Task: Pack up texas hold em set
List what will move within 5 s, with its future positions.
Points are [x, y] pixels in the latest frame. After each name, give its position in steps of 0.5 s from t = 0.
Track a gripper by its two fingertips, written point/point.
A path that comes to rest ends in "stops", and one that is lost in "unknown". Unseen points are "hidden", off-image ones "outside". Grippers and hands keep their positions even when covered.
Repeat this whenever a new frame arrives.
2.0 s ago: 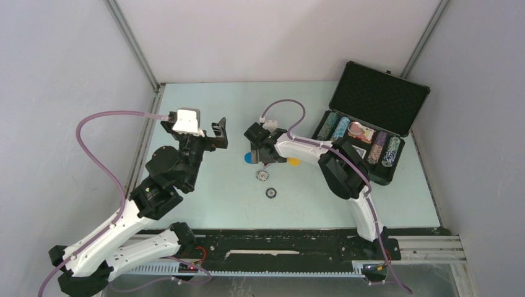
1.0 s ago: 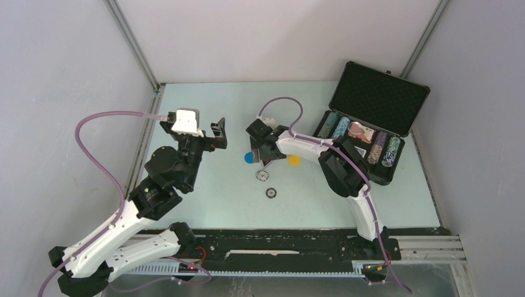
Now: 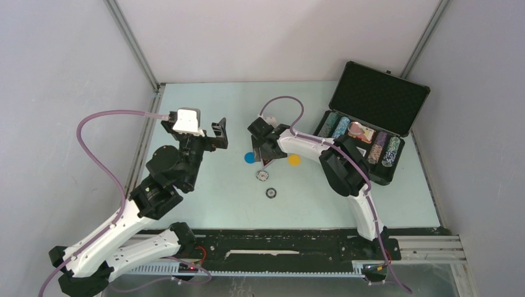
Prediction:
triangular all-in button: [266, 163] [266, 163] [266, 163] [276, 152] hidden [369, 134] stops
robot's left gripper: [192, 114]/[223, 118] [192, 114]/[223, 118] [192, 114]/[223, 118] [193, 114]/[224, 118] [195, 111]/[226, 114] [199, 117]/[229, 122] [200, 117]/[230, 122] [200, 117]/[229, 122] [200, 117]/[230, 122] [202, 118]/[232, 124] [197, 125]/[226, 132]
robot's right gripper: [261, 160]/[278, 157] [261, 160]/[276, 158] [263, 160]/[277, 158] [278, 143]/[293, 143] [342, 133]/[357, 140] [368, 135]/[380, 145] [368, 130]/[380, 139] [365, 127]/[378, 135] [363, 126]/[379, 135] [360, 116]/[381, 125] [293, 155]/[315, 152]

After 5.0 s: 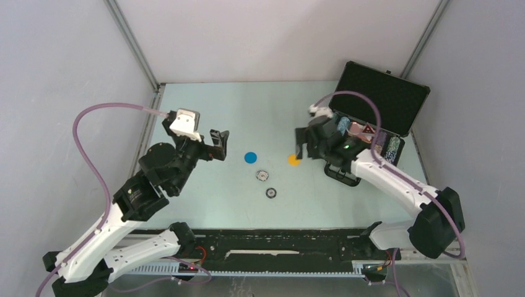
dark green poker chip: [271, 193] [271, 193] [271, 193] [271, 193] [276, 189] [285, 183] [295, 176] hidden hidden hidden hidden
robot's left gripper: [198, 124]/[227, 131] [192, 133]/[221, 139] [186, 131]/[216, 136] [186, 131]/[216, 136] [186, 132]/[215, 136] [181, 132]/[211, 134] [188, 128]/[212, 122] [258, 149]/[269, 140] [276, 159]/[284, 154] [284, 166]/[289, 163] [288, 169]/[289, 169]
robot's right gripper: [299, 150]/[322, 148] [268, 197]/[287, 188] [262, 196]/[279, 188] [266, 195]/[279, 190] [268, 194]/[275, 191] [274, 189]/[281, 186] [290, 177]/[299, 175] [291, 171]/[299, 169] [288, 172]/[296, 169] stops

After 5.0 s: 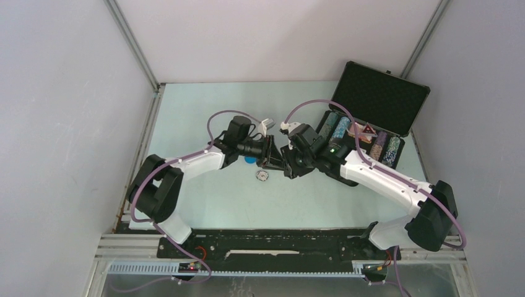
dark green poker chip: hidden hidden hidden [287, 155] [289, 159] [290, 162] [296, 153] [301, 136] [306, 134] [310, 145] hidden
robot's left gripper: [287, 169]/[289, 168] [288, 169]/[288, 169] [284, 162]/[284, 162] [285, 152]/[285, 152] [287, 158]/[287, 158] [287, 159]/[287, 159] [280, 156]/[285, 161] [250, 139]/[265, 139] [238, 131]/[256, 135] [234, 127]/[253, 132] [231, 126]/[251, 130]
robot's right gripper: [287, 173]/[295, 169] [284, 175]/[296, 169] [282, 171]/[299, 165] [292, 165]/[300, 164] [294, 161]/[296, 160] [292, 161]/[293, 161] [293, 159]/[293, 159] [302, 135]/[302, 135] [307, 130]/[307, 130] [313, 146]/[313, 146] [315, 144]/[315, 144]

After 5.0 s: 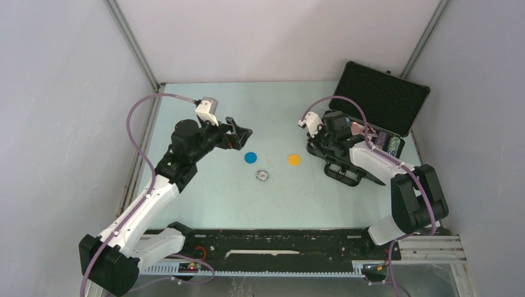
robot's left gripper: [231, 126]/[251, 130] [230, 127]/[250, 131] [231, 127]/[251, 131] [235, 129]/[254, 134] [240, 133]/[257, 139] [234, 131]/[252, 136] [257, 154]/[273, 155] [251, 161]/[272, 168] [255, 167]/[274, 176] [253, 172]/[270, 182] [255, 173]/[266, 180]
robot's right gripper: [315, 144]/[315, 144] [317, 143]/[317, 143] [317, 143]/[318, 143] [316, 143]/[320, 138] [301, 142]/[310, 131] [287, 147]/[301, 133] [296, 176]/[311, 168] [302, 182]/[316, 174] [305, 182]/[321, 174] stops

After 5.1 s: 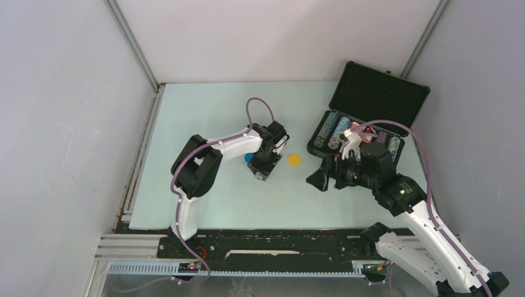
white and blue poker chip: [262, 175] [262, 174] [262, 171] hidden hidden hidden hidden hidden [273, 173] [306, 158] hidden
robot's left gripper: [256, 174]/[265, 179] [257, 174]/[265, 179] [258, 167]/[266, 173] [263, 165]/[270, 172] [265, 169]/[272, 176] [266, 170]/[272, 178] [265, 172]/[272, 180] [265, 172]/[272, 180] [258, 155]/[275, 172] [234, 133]/[256, 146] [238, 140]/[261, 154]
robot's right gripper: [308, 179]/[325, 173] [323, 165]/[342, 169] [322, 170]/[339, 177] [306, 160]/[316, 169] [285, 154]/[290, 161] [269, 168]/[273, 172] [267, 173]/[267, 173] [267, 173]/[267, 173] [270, 172]/[270, 172] [309, 157]/[309, 157] [365, 150]/[365, 150]

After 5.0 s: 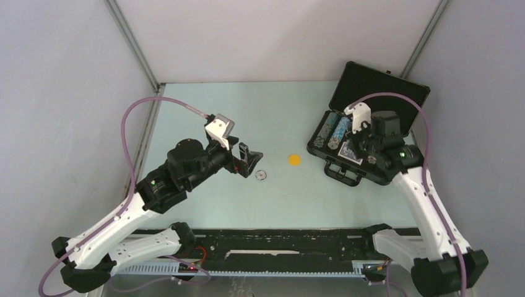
robot's left gripper: [238, 139]/[261, 153] [231, 139]/[255, 153] [220, 136]/[247, 147] [201, 133]/[229, 144] [206, 136]/[233, 147] [209, 136]/[237, 149] [220, 139]/[247, 151] [233, 157]/[256, 168] [243, 176]/[265, 183] [252, 167]/[272, 174] [253, 171]/[267, 175]
robot's right gripper: [351, 144]/[351, 144] [383, 154]/[383, 154] [388, 161]/[388, 161] [387, 162]/[387, 162] [386, 163]/[389, 161] [385, 162]/[391, 157] [376, 150]/[400, 138] [301, 146]/[322, 133] [308, 130]/[328, 129] [321, 113]/[341, 115] [316, 119]/[335, 119]

